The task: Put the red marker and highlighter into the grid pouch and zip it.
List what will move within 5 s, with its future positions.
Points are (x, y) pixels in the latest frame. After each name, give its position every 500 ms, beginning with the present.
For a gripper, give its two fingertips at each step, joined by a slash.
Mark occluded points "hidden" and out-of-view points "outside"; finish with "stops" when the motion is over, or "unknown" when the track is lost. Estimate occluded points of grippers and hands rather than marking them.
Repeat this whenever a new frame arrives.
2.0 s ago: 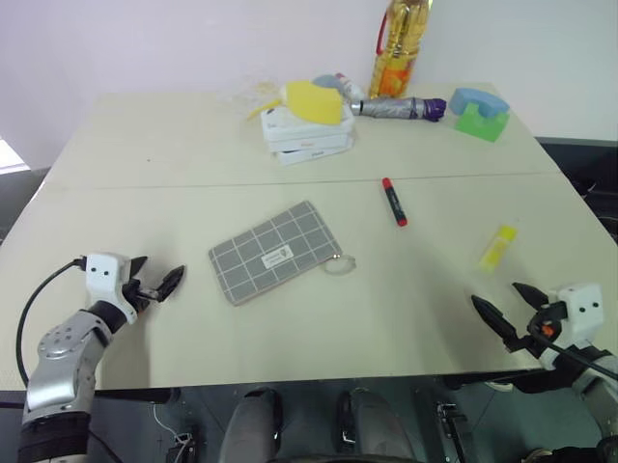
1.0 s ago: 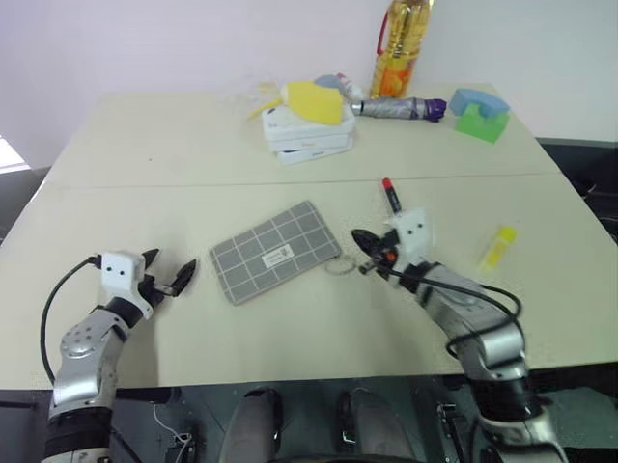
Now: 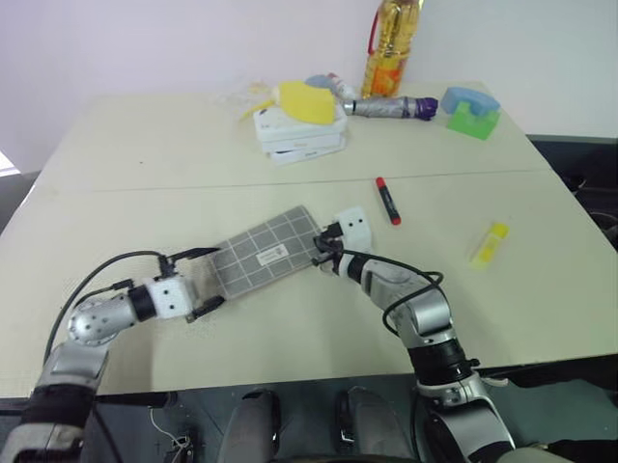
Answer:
grey grid zipper pouch: (267, 252) (267, 248) (285, 238) (299, 229) (304, 227) (311, 222) (319, 216) (326, 210) (315, 205) stops
red and black marker: (389, 201) (389, 201) (389, 201) (389, 201) (389, 201) (389, 201) (389, 201) (392, 201) (394, 202) (404, 193) (392, 203)
left gripper: (221, 248)/(226, 298) (258, 264)/(253, 270) (265, 253)/(264, 260) (273, 244)/(274, 253) (280, 245)/(280, 253) (286, 242)/(288, 249) (295, 234)/(297, 242) (304, 229)/(306, 236) (291, 224)/(295, 231) (290, 222)/(294, 229) (289, 219)/(293, 227)
right gripper: (314, 239)/(318, 236) (315, 239)/(319, 236) (331, 243)/(351, 230) (343, 237)/(377, 220) (347, 231)/(353, 228) (311, 241)/(315, 238) (275, 257)/(279, 253) (276, 268)/(300, 245) (388, 214)/(400, 203) (405, 208)/(414, 202) (404, 222)/(411, 215)

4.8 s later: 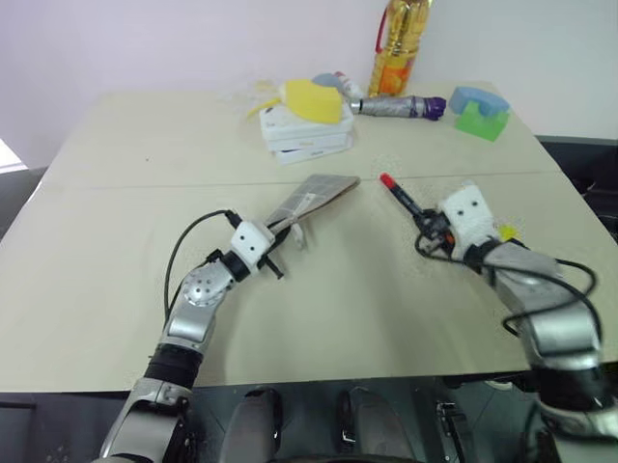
grey grid zipper pouch: (310, 201) (322, 201) (329, 228) (340, 255) (339, 243) (347, 230) (346, 219) (344, 214) (344, 213) (347, 219) (352, 224)
red and black marker: (404, 197) (376, 211) hidden hidden hidden hidden hidden hidden hidden hidden hidden
yellow highlighter: (497, 248) (497, 248) (497, 248) (497, 248) (497, 248) (498, 249) (470, 225) (423, 219) (400, 230) (402, 238) (403, 247)
left gripper: (287, 219)/(291, 227) (292, 218)/(296, 227) (304, 244)/(304, 252) (316, 268)/(310, 277) (315, 256)/(307, 265) (320, 245)/(317, 254) (313, 233)/(317, 243) (308, 227)/(313, 237) (308, 225)/(313, 235) (313, 229)/(314, 239) (321, 233)/(317, 244)
right gripper: (413, 216)/(420, 210) (389, 231)/(398, 222) (373, 252)/(380, 244) (352, 273)/(357, 264) (380, 252)/(408, 208) (448, 254)/(475, 241) (464, 240)/(483, 235) (427, 239)/(442, 228) (405, 249)/(420, 236) (407, 256)/(422, 241) (399, 262)/(413, 244)

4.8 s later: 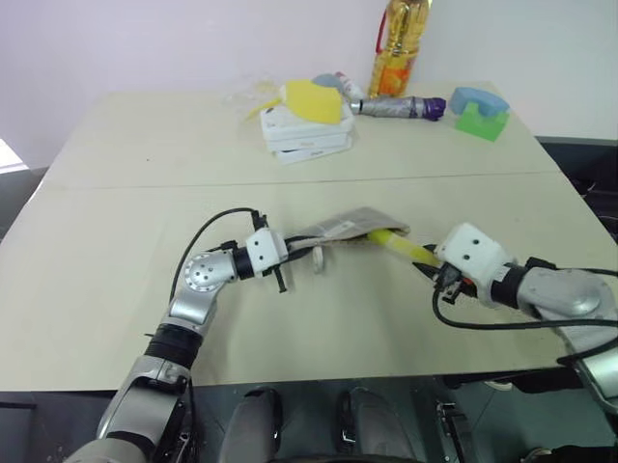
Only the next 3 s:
grey grid zipper pouch: (350, 227) (357, 220) (364, 213) (366, 208) (359, 214) (350, 223) (334, 237)
left gripper: (320, 236)/(315, 247) (322, 229)/(321, 240) (325, 221)/(327, 232) (325, 218)/(330, 227) (319, 220)/(325, 228) (294, 228)/(305, 238) (238, 243)/(259, 258)
right gripper: (412, 262)/(423, 246) (379, 261)/(398, 241) (345, 259)/(372, 236) (338, 247)/(364, 229) (428, 216)/(438, 209) (454, 229)/(466, 222) (431, 270)/(464, 253)

